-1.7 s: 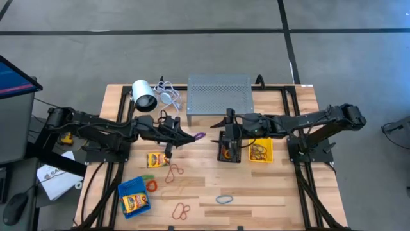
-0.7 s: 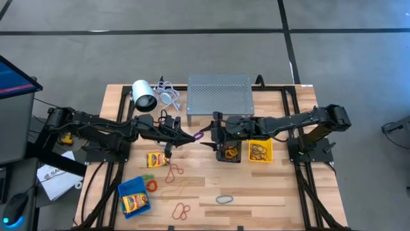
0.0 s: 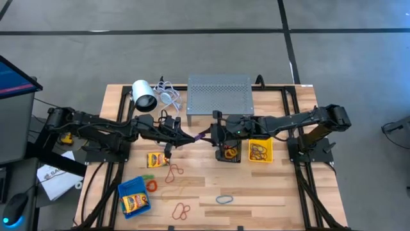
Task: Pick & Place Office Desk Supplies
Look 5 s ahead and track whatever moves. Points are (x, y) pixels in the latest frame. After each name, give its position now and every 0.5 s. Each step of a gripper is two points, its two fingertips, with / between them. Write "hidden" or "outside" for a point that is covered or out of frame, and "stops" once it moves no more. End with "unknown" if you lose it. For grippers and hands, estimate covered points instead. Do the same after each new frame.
purple hair tie: (199, 136) (202, 135) (204, 134) (229, 131) (239, 138) (233, 145) (230, 148) (227, 150) (227, 152) (227, 152) hidden
robot's left gripper: (195, 140)/(195, 140) (195, 139)/(195, 141) (196, 135)/(194, 142) (194, 145)/(190, 153) (194, 145)/(193, 152) (195, 145)/(194, 153) stops
robot's right gripper: (199, 138)/(199, 134) (200, 137)/(200, 137) (203, 134)/(203, 134) (231, 130)/(231, 130) (240, 138)/(240, 137) (235, 149)/(235, 149) (231, 153)/(231, 153) (231, 155)/(231, 152) (229, 154)/(232, 146) (228, 169)/(226, 163) (227, 178)/(225, 173)

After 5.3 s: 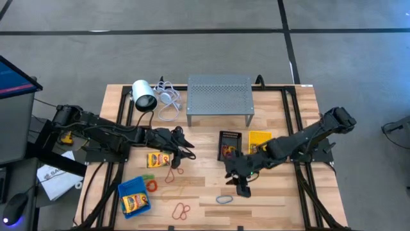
robot's right gripper: (226, 184)/(226, 178) (226, 196)/(226, 191) (229, 199)/(229, 194) (229, 196)/(229, 190) (229, 198)/(230, 193) (227, 198)/(228, 193) (227, 194)/(227, 194) (228, 190)/(228, 190) (227, 194)/(227, 193) (222, 200)/(225, 191) (223, 195)/(225, 191)

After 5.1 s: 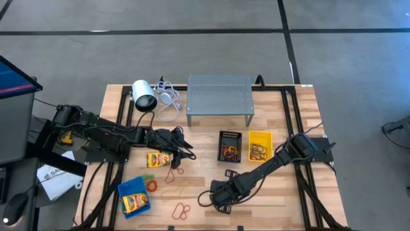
robot's left gripper: (193, 148)/(193, 155) (193, 148)/(193, 155) (192, 148)/(193, 155) (195, 147)/(195, 154) (199, 144)/(199, 152) (199, 130)/(200, 138) (199, 130)/(200, 137) (199, 131)/(199, 138) stops
robot's right gripper: (223, 194)/(223, 193) (225, 191)/(225, 191) (231, 178)/(231, 178) (248, 156)/(248, 156) (262, 140)/(262, 140) (260, 138)/(260, 138) (260, 140)/(260, 140) (258, 145)/(260, 142) (256, 146)/(262, 140) (257, 147)/(260, 144) (250, 145)/(251, 143)

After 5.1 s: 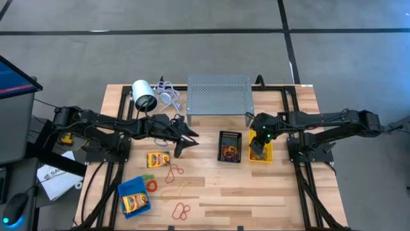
blue rubber band: (161, 141) (161, 141) hidden hidden hidden hidden hidden hidden hidden (187, 136) (197, 132)
robot's left gripper: (199, 136)/(199, 144) (181, 134)/(183, 141) (160, 135)/(162, 142) (161, 140)/(162, 147) (162, 143)/(163, 150) (161, 143)/(161, 150) (162, 146)/(162, 146) (164, 144)/(164, 144) (170, 142)/(170, 142) (189, 134)/(189, 134) (200, 134)/(200, 134)
robot's right gripper: (249, 146)/(251, 143) (244, 143)/(245, 140) (234, 146)/(234, 142) (234, 149)/(234, 145) (233, 148)/(233, 144) (232, 146)/(233, 142) (232, 147)/(232, 143) (231, 145)/(232, 141) (229, 144)/(229, 139) (219, 147)/(219, 139) (213, 145)/(211, 136)

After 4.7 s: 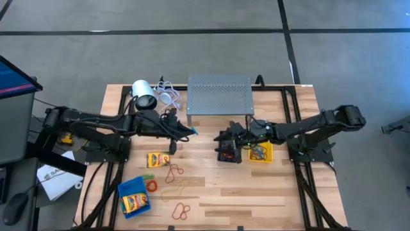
blue rubber band: (194, 131) (200, 133) (206, 136) (208, 135) (206, 138) (206, 138) (209, 137) (213, 136) (226, 131) (244, 138) (254, 147)
robot's left gripper: (195, 132)/(195, 132) (202, 134)/(202, 134) (205, 136)/(205, 136) (207, 136)/(207, 136) (207, 140)/(207, 140) (207, 140)/(207, 140) (207, 140)/(207, 140) (207, 135)/(207, 138) (205, 131)/(205, 140) (194, 131)/(193, 140) (193, 133)/(192, 141)
robot's right gripper: (214, 150)/(214, 141) (211, 144)/(210, 135) (210, 138)/(210, 129) (209, 140)/(208, 131) (195, 147)/(195, 142) (199, 146)/(199, 146) (201, 144)/(201, 144) (207, 140)/(207, 140) (217, 134)/(217, 134) (250, 138)/(250, 138) (260, 149)/(260, 149)

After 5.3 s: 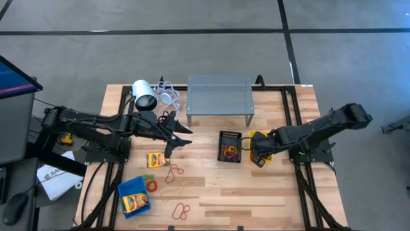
red rubber band: (174, 173) (174, 173) (174, 173) (174, 173) (174, 173) (174, 173) (174, 173) (174, 173) (178, 167) (190, 154) (198, 142)
robot's left gripper: (193, 133)/(192, 141) (191, 131)/(192, 139) (191, 133)/(191, 141) (185, 149)/(184, 157) (174, 159)/(173, 167) (177, 165)/(175, 174) (178, 164)/(176, 172) (178, 167)/(178, 168) (180, 163)/(180, 163) (192, 151)/(192, 151) (202, 137)/(202, 137)
robot's right gripper: (260, 150)/(260, 150) (257, 152)/(261, 147) (258, 151)/(264, 144) (250, 152)/(253, 146) (241, 153)/(242, 147) (239, 155)/(240, 150) (238, 159)/(239, 153) (237, 160)/(238, 155) (236, 160)/(237, 155) (223, 152)/(222, 146) (216, 142)/(216, 132)

